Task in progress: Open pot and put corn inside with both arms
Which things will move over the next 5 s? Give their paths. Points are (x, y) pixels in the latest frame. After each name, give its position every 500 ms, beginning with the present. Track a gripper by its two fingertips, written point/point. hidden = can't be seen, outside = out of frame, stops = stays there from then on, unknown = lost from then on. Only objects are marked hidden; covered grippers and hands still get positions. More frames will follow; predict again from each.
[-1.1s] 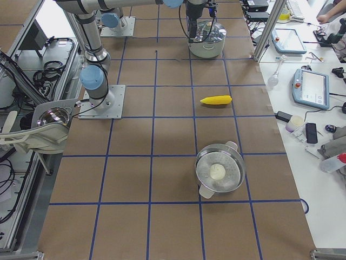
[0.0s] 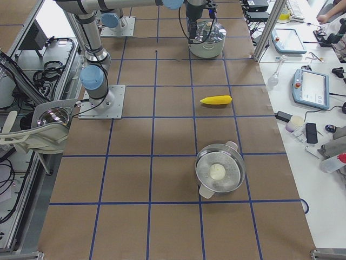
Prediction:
yellow corn cob: (216, 100) (216, 100) (216, 100) (216, 100) (216, 100) (216, 100) (216, 100) (216, 100) (218, 96) (222, 87) (216, 62)
glass pot lid: (208, 31) (208, 31) (208, 31) (208, 31) (208, 31) (208, 31) (208, 31) (208, 31) (209, 28) (211, 23) (206, 18)
left gripper: (191, 43)/(192, 38) (191, 44)/(192, 38) (192, 45)/(193, 40) (194, 49)/(195, 43) (199, 61)/(199, 55) (205, 79)/(205, 73) (212, 97)/(211, 91) (215, 103)/(214, 98) (217, 99)/(217, 94) (220, 92)/(220, 86) (214, 66)/(214, 61)
right gripper: outside outside outside outside outside outside (214, 28)/(214, 23) (212, 29)/(212, 24) (212, 26)/(212, 23) (213, 21)/(213, 18) (208, 15)/(208, 13)

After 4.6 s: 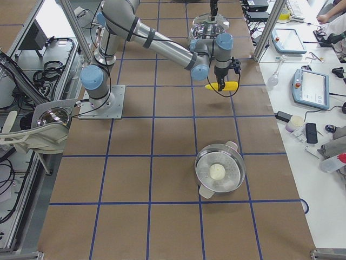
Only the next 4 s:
yellow corn cob: (222, 86) (215, 58) (207, 29) (204, 24) (204, 27) (205, 31) (207, 36) stops
glass pot lid: (211, 23) (206, 17) (200, 11) (194, 12) (189, 16) stops
left gripper: (221, 90)/(220, 85) (213, 62)/(213, 57) (205, 33)/(205, 28) (203, 27)/(203, 22) (203, 30)/(203, 26) (204, 34)/(204, 28) (205, 37)/(205, 31) (199, 42)/(200, 36) (192, 48)/(192, 42)
right gripper: (213, 20)/(213, 17) (207, 15)/(207, 12) (201, 9)/(201, 6) (194, 11)/(194, 8) (189, 14)/(189, 12) (188, 15)/(188, 12) (188, 16)/(188, 13) (188, 15)/(188, 11) (189, 13)/(189, 9)

